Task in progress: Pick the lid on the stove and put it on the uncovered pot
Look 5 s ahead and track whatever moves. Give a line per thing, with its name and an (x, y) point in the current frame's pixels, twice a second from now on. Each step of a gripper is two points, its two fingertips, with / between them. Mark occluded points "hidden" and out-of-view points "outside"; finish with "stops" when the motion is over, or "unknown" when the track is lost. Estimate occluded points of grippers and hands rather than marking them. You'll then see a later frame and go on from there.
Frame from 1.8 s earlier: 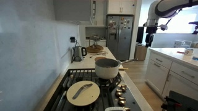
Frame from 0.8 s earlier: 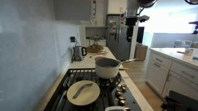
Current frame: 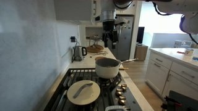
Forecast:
gripper: (106, 48)/(113, 49) (99, 57)/(110, 57) (95, 70)/(108, 68) (87, 71)/(101, 71) (81, 72)/(94, 74) (79, 76)/(91, 79) (77, 77)/(88, 81) (78, 78)/(89, 83) (81, 84)/(90, 88) (81, 86)/(91, 90) (81, 87)/(90, 91)

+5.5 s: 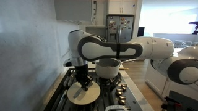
cream pot lid with metal handle: (84, 92) (83, 91) (83, 86) (86, 79) (90, 72) (93, 66) (95, 63) (97, 61) (98, 59) (100, 58) (101, 58)
gripper: (84, 89)/(87, 90) (84, 89)/(87, 90) (83, 83)/(86, 85) (85, 75)/(88, 76) (89, 69)/(93, 70) (93, 63)/(96, 63) (95, 60)/(98, 61) (96, 59)/(99, 60) (97, 57)/(99, 58) (100, 56)/(102, 57) (101, 57)/(103, 57)

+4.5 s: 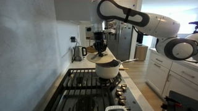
cream pot lid with metal handle: (100, 58) (101, 58) (102, 58) (103, 58) (103, 59) (104, 60) (104, 60) (104, 59) (105, 60) (106, 61) (107, 62)
gripper: (100, 56)/(102, 57) (101, 57)/(103, 57) (102, 56)/(104, 57) (103, 56)/(104, 57) (103, 59)/(104, 59) (104, 59)/(105, 59) (104, 58)/(105, 58) (104, 58)/(105, 59) (104, 59)/(106, 59) (106, 60)/(107, 60) (107, 60)/(108, 60)

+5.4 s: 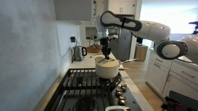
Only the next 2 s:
gripper: (107, 60)/(108, 60) (106, 59)/(109, 59) (105, 56)/(110, 57) (106, 49)/(111, 49) (110, 42)/(115, 43)

